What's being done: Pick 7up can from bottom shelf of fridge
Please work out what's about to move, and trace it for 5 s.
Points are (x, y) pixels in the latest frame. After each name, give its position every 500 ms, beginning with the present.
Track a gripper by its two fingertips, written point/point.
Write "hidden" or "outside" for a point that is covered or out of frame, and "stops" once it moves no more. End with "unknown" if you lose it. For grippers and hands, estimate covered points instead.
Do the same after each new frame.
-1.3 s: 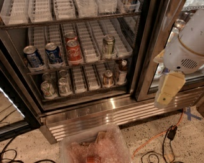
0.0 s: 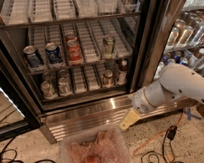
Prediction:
robot gripper with yellow fingers: (120, 129)/(128, 96) (120, 128)/(127, 96) (114, 119)/(125, 90) (107, 110)/(121, 83) (102, 108)/(116, 81) (99, 105)/(115, 78) (89, 101)/(104, 77) (78, 102)/(91, 79) (72, 103)/(83, 80) (67, 103)/(77, 80) (64, 104)/(74, 81)

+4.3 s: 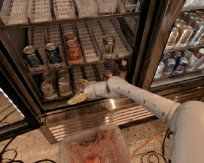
silver 7up can: (64, 86) (64, 86) (64, 86) (64, 86) (64, 86) (64, 86) (65, 85) (64, 85) (63, 85) (60, 85) (60, 87)
silver soda can: (64, 78) (64, 78) (64, 78) (64, 78) (63, 78) (62, 78) (61, 78) (58, 80) (56, 81) stops
silver and green can: (49, 81) (49, 81) (49, 81) (49, 81) (49, 81) (49, 81) (48, 81) (46, 81) (43, 82) stops
robot gripper with yellow fingers: (68, 103)/(79, 80) (65, 104)/(75, 80) (62, 103)/(72, 81) (60, 102)/(69, 80) (58, 98)/(68, 79) (57, 94)/(66, 77) (58, 89)/(65, 77) (57, 89)/(64, 77) (56, 88)/(63, 76) (52, 89)/(59, 77) (52, 91)/(58, 78)

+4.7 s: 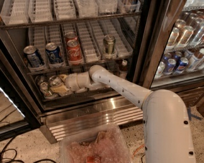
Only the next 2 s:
silver 7up can: (59, 86) (60, 88) (62, 91) (65, 92) (66, 93)
robot gripper with yellow fingers: (51, 89)/(58, 77) (53, 93)/(59, 79) (55, 96)/(60, 81) (58, 97)/(63, 81) (59, 97)/(64, 82)

